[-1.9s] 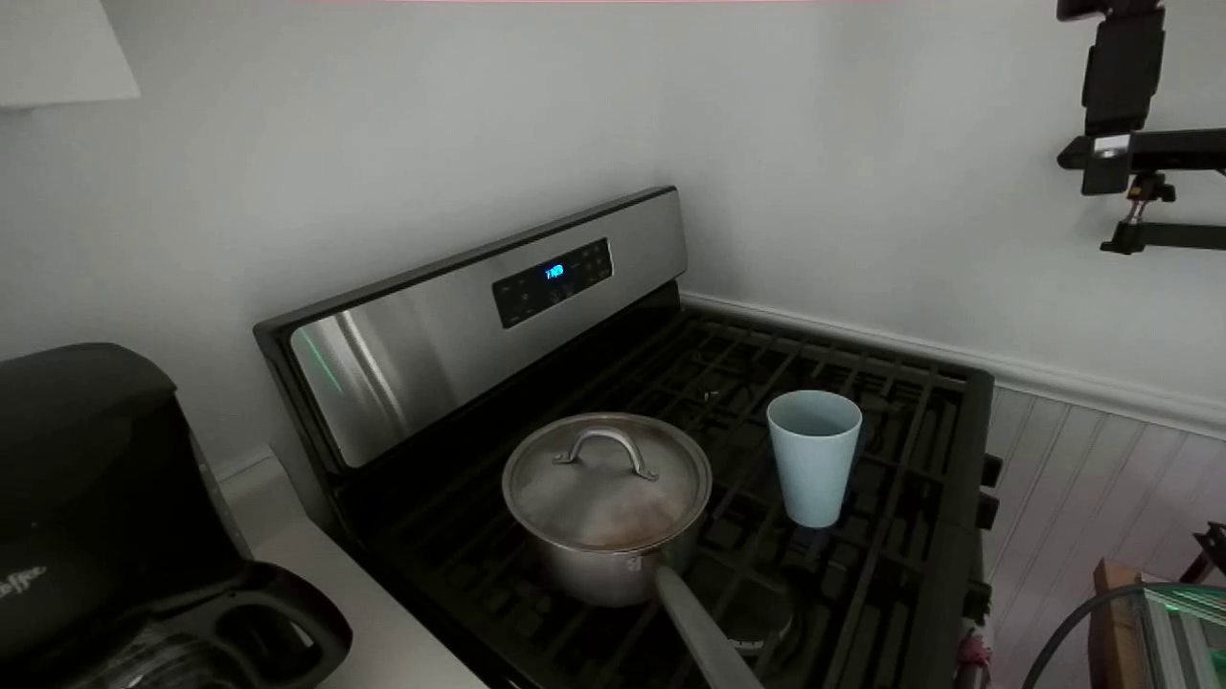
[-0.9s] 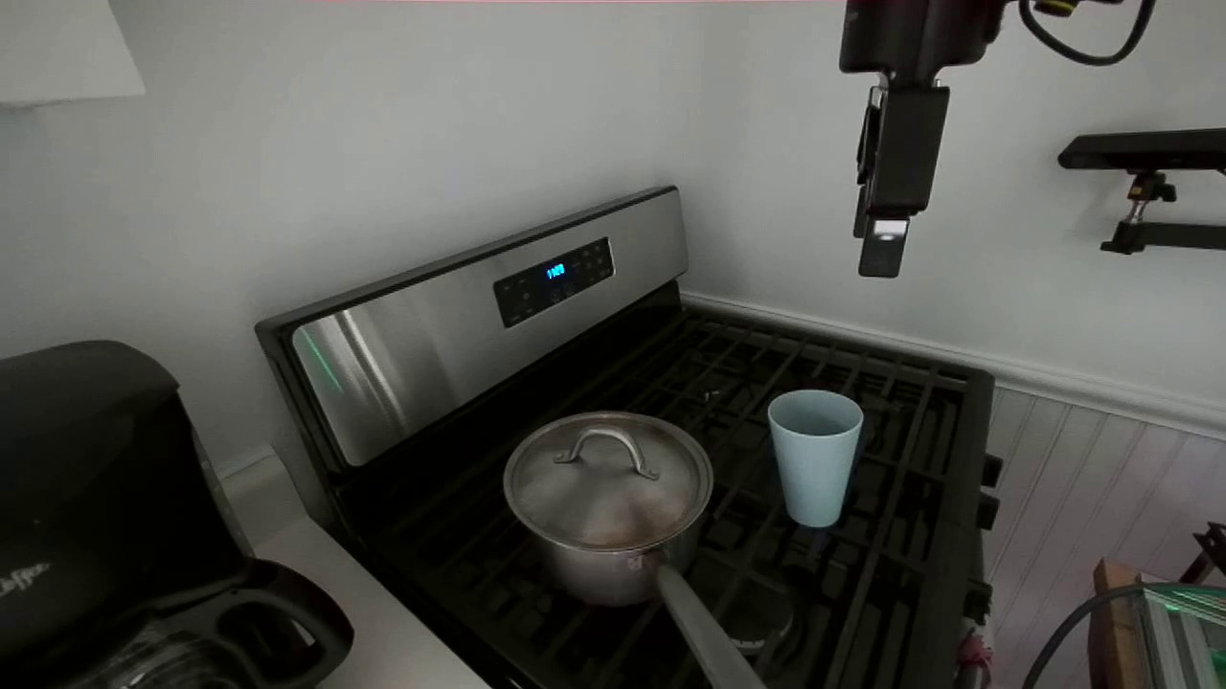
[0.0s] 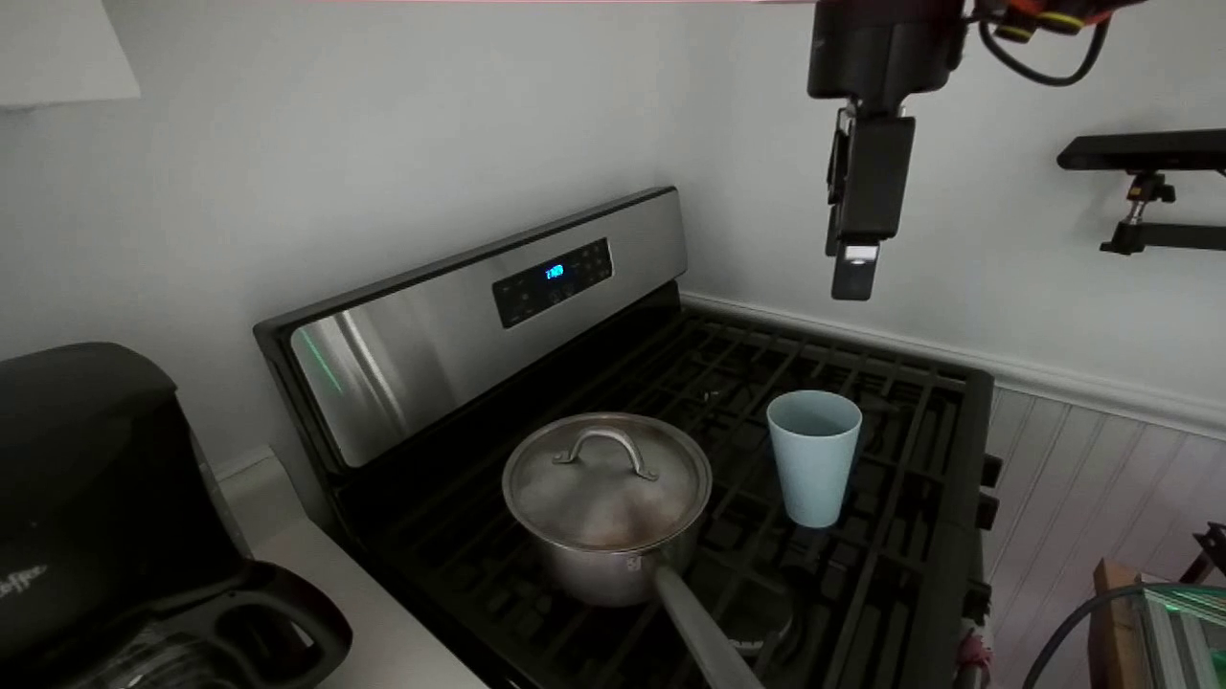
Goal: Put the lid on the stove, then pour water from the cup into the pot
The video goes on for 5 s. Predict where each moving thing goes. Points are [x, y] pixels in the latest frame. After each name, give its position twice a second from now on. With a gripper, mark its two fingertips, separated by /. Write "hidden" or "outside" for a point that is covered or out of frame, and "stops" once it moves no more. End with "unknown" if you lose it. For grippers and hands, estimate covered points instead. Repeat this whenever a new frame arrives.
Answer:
steel pot lid: [607, 478] [607, 478] [607, 478] [607, 478] [607, 478] [607, 478] [607, 478] [605, 480] [596, 460] [587, 411] [597, 368]
gripper: [843, 253]/[851, 293] [728, 301]/[729, 342] [688, 343]/[685, 374] [675, 398]/[663, 420] [638, 428]/[616, 438] [612, 436]/[586, 441] [616, 464]/[600, 467] [617, 473]/[614, 473] [610, 459]/[607, 459] [598, 381]/[596, 380] [597, 375]/[595, 374]

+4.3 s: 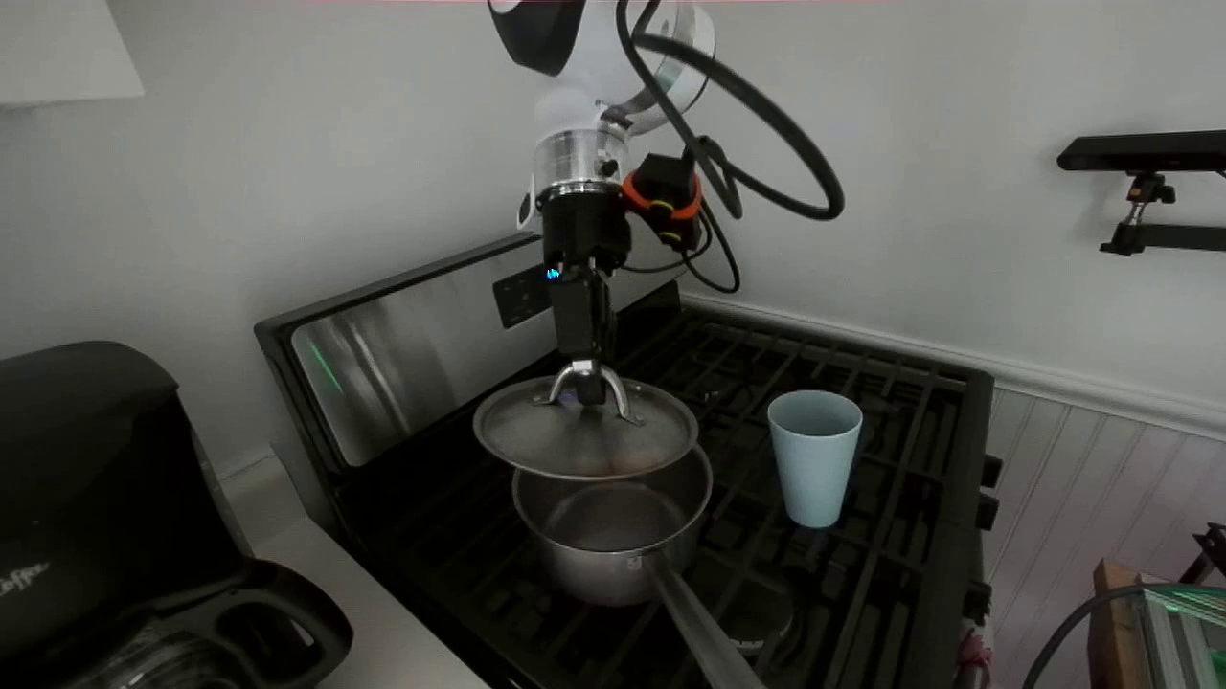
steel pot lid: [584, 425] [594, 382] [603, 339] [616, 316] [638, 333] [660, 351] [665, 385] [662, 395] stops
gripper: [599, 411]/[596, 410] [600, 372]/[597, 371] [597, 342]/[593, 341] [633, 298]/[629, 297] [661, 329]/[657, 327] [662, 343]/[657, 342] [667, 382]/[663, 381] [661, 394]/[657, 393] [659, 394]/[651, 393] [673, 374]/[641, 368] [705, 342]/[658, 337]

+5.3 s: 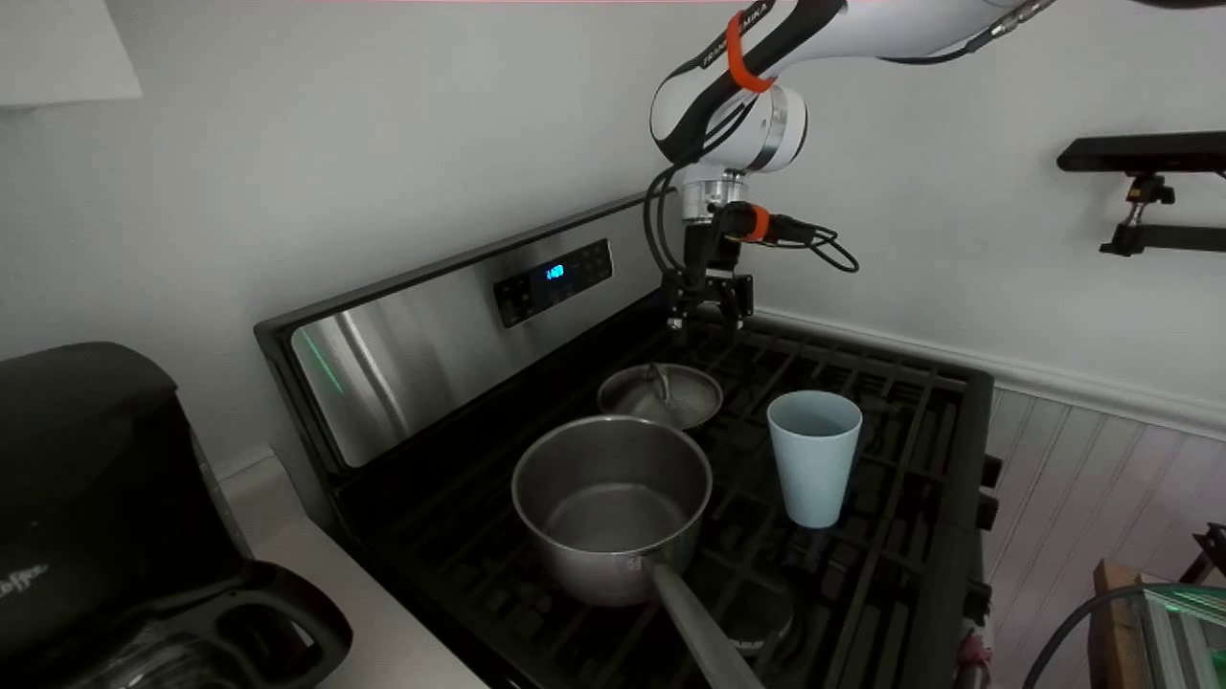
light blue cup: [814, 455] [814, 455] [814, 455] [814, 455] [814, 455] [816, 456] [818, 454] [804, 436] [781, 411] [733, 379] [697, 355]
gripper: [730, 347]/[683, 349] [737, 349]/[693, 352] [779, 341]/[750, 353] [823, 376]/[802, 390] [848, 396]/[833, 413] [844, 411]/[837, 420] [835, 417]/[834, 418] [813, 388]/[812, 389] [808, 383]/[807, 384] [767, 344]/[767, 345] [699, 315]/[698, 318]

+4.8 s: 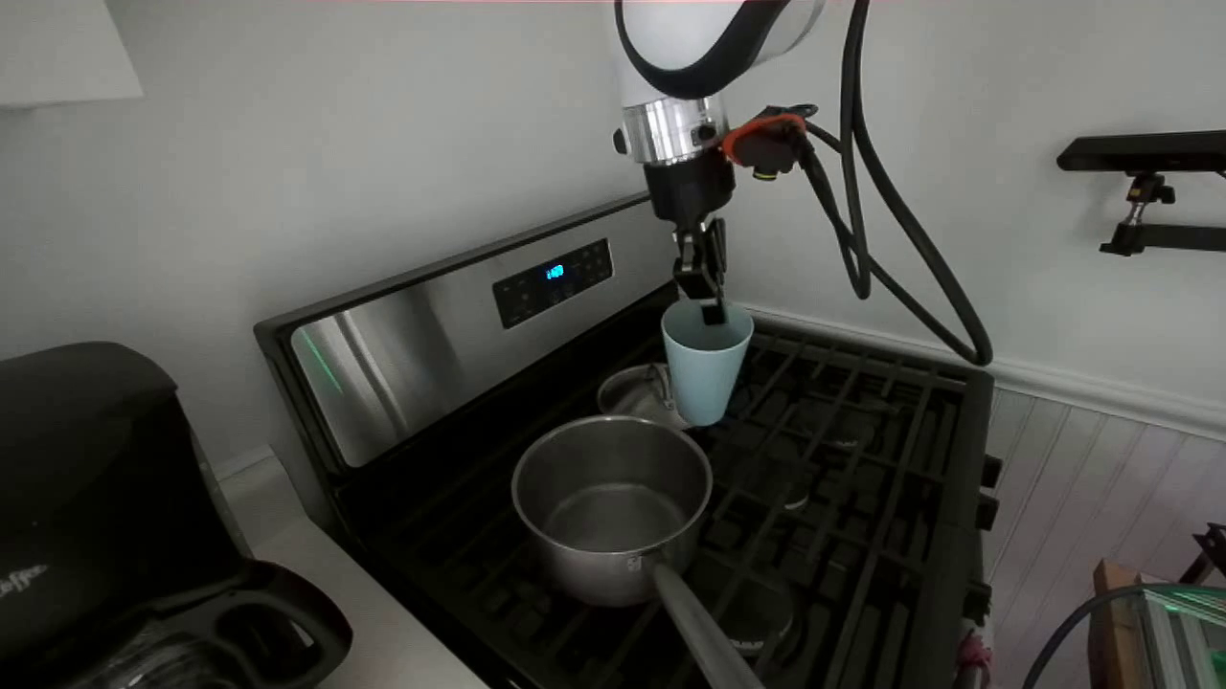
light blue cup: [705, 360] [686, 349] [667, 338] [648, 327] [626, 323] [611, 325] [605, 327] [600, 325] hidden hidden hidden
gripper: [720, 319]/[719, 321] [706, 316]/[705, 318] [695, 292]/[694, 295] [661, 288]/[660, 291] [637, 282]/[636, 286] [626, 289]/[624, 293] [626, 296]/[624, 300] [618, 286]/[616, 290] [612, 278]/[610, 282] [614, 270]/[612, 274] [618, 267]/[616, 271]

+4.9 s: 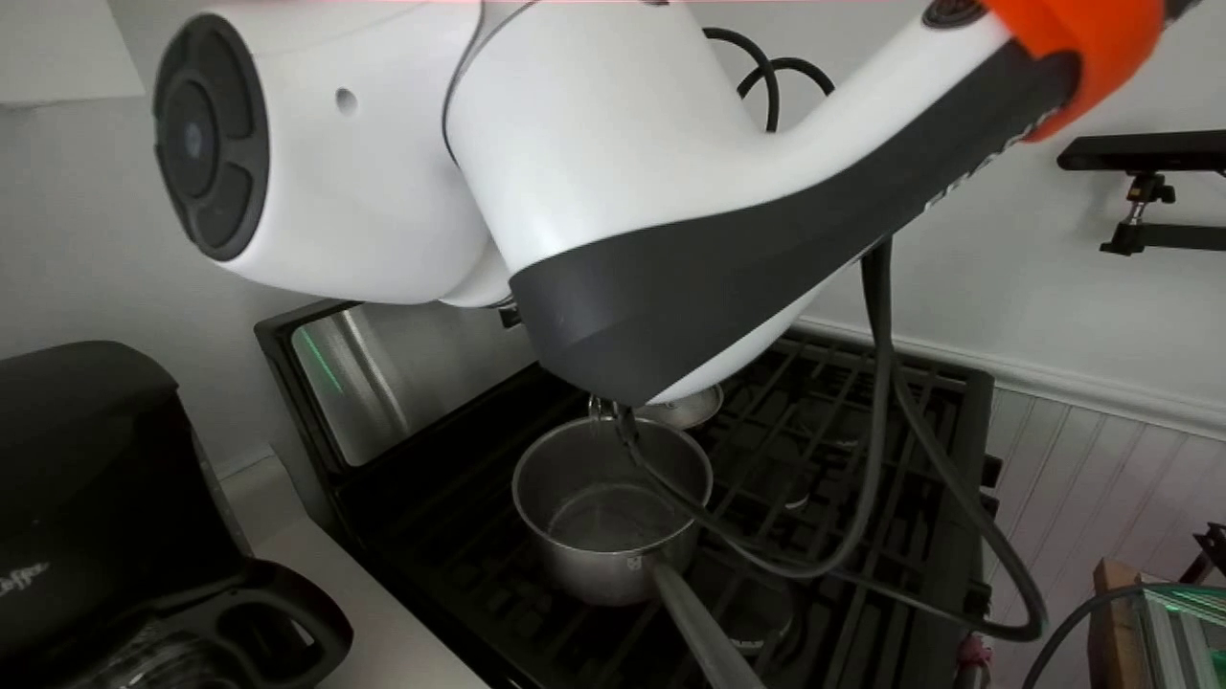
light blue cup: hidden hidden hidden [671, 335] [711, 352] [751, 370] [774, 408] [802, 435] [824, 452] stops
gripper: [616, 264]/[614, 269] [630, 295]/[628, 299] [645, 319]/[643, 323] [697, 286]/[695, 290] [743, 292]/[742, 295] [761, 326]/[761, 328] [773, 369]/[774, 371] [800, 391]/[801, 393] [816, 408]/[817, 410] [817, 413]/[818, 415] [806, 409]/[808, 410]

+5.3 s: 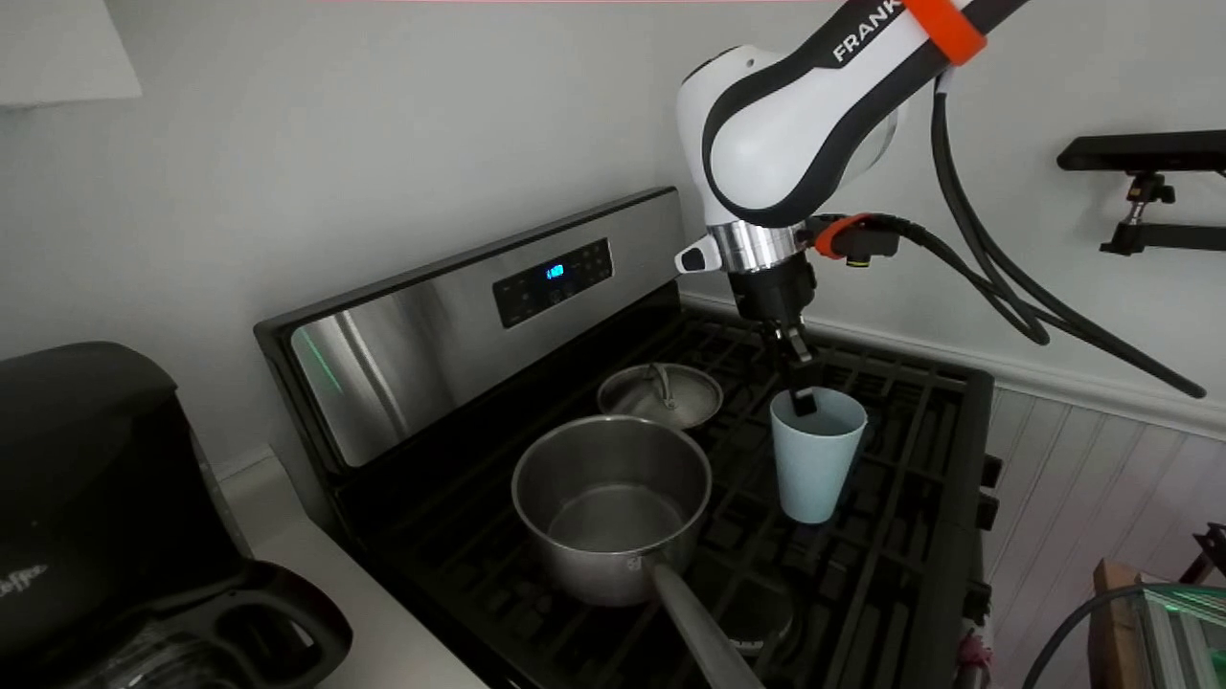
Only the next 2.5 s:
gripper: [805, 408]/[807, 410] [805, 410]/[806, 412] [797, 401]/[814, 419] [786, 380]/[818, 412] [778, 330]/[809, 363] [802, 255]/[816, 288]

